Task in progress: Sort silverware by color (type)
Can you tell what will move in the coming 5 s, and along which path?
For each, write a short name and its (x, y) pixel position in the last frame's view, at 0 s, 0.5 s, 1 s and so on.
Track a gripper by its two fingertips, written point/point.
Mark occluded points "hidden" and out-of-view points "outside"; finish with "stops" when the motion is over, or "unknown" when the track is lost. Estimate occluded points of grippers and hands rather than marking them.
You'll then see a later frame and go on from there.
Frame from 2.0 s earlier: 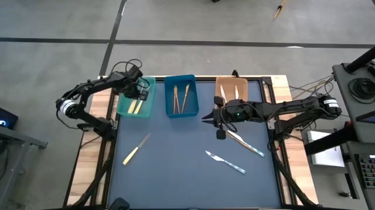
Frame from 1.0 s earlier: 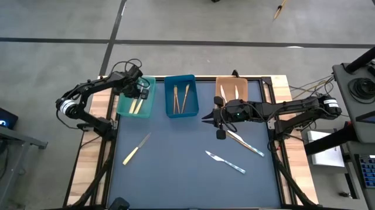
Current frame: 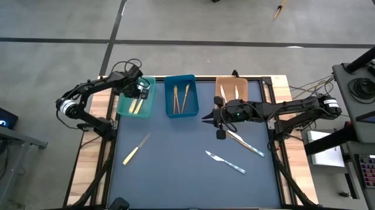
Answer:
robot's left gripper: (135, 97)/(136, 97) (134, 97)/(137, 97) (139, 92)/(142, 94) (159, 98)/(162, 101) (170, 110)/(172, 115) (172, 114)/(174, 120) (168, 109)/(170, 115) stops
robot's right gripper: (202, 121)/(202, 119) (202, 121)/(202, 119) (202, 120)/(202, 119) (204, 122)/(204, 121) (209, 130)/(210, 129) (221, 134)/(221, 133) (238, 135)/(239, 135) (241, 135)/(242, 134) (234, 140)/(234, 139) (228, 142)/(228, 141) (234, 143)/(234, 142)

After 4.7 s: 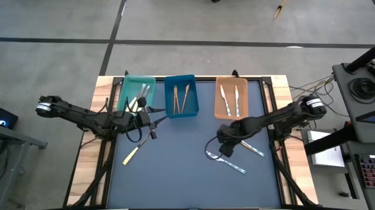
robot's right gripper: (227, 144)/(227, 142) (235, 141)/(235, 139) (237, 142)/(237, 142) (237, 142)/(237, 142) (239, 142)/(239, 141) (239, 142)/(239, 141) (244, 139)/(245, 139) (244, 142)/(247, 140) (240, 142)/(245, 139) (239, 142)/(244, 140) (240, 141)/(242, 140)

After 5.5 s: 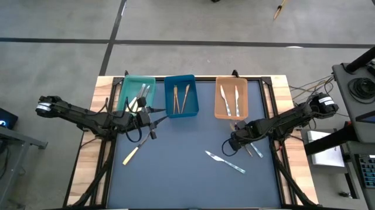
copper knife: (241, 140) (236, 142) (218, 138) (207, 122) (195, 106) (188, 95) (180, 84) (179, 82) (179, 84) (180, 89) (180, 90)
robot's left gripper: (166, 110)/(168, 115) (166, 110)/(168, 115) (166, 110)/(168, 115) (166, 110)/(168, 115) (164, 108)/(166, 113) (157, 105)/(159, 111) stops
robot's right gripper: (240, 141)/(241, 141) (236, 144)/(236, 143) (219, 140)/(219, 140) (206, 126)/(206, 126) (197, 110)/(197, 110) (185, 93)/(185, 93) (181, 85)/(181, 85) (179, 84)/(179, 84) (180, 87)/(180, 87) (181, 91)/(181, 91) (181, 92)/(182, 92)

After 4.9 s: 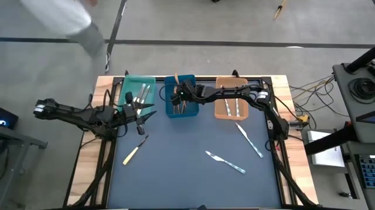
copper knife: (180, 90) (180, 90) (182, 90) (185, 93) (192, 96) stops
robot's right gripper: (181, 92)/(182, 92) (181, 92)/(182, 92) (182, 93)/(183, 93) (181, 93)/(183, 93) (180, 93)/(183, 92) (185, 98)/(187, 96) (197, 114)/(199, 112) (206, 137)/(207, 134) (218, 158)/(219, 156) (228, 163)/(228, 163) (227, 157)/(227, 157)

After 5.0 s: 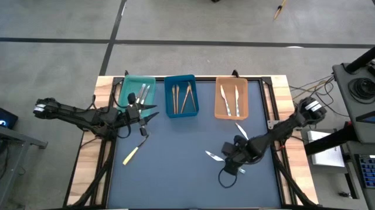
blue-handled knife: (226, 162) (226, 162) (226, 162) (226, 162) (226, 162) (226, 162) (226, 162) (225, 162) (223, 160) (214, 155) (205, 138)
robot's right gripper: (227, 157)/(227, 157) (229, 158)/(230, 156) (228, 160)/(229, 154) (225, 162)/(227, 156) (225, 167)/(226, 160) (225, 165)/(226, 160) (224, 163)/(225, 159) (224, 161)/(224, 160) (224, 161)/(224, 160) (214, 155)/(214, 154) (202, 143)/(202, 143)

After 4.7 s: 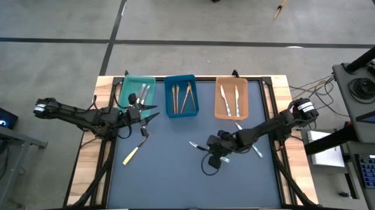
blue-handled knife: (209, 152) (202, 130) (201, 108) (219, 90) (224, 85) (226, 87) (230, 90) (233, 94) (233, 96) stops
robot's right gripper: (209, 152)/(209, 151) (198, 135)/(198, 135) (201, 106)/(201, 106) (218, 91)/(218, 91) (223, 86)/(223, 86) (225, 87)/(226, 87) (231, 92)/(231, 91) (232, 93)/(232, 93) stops

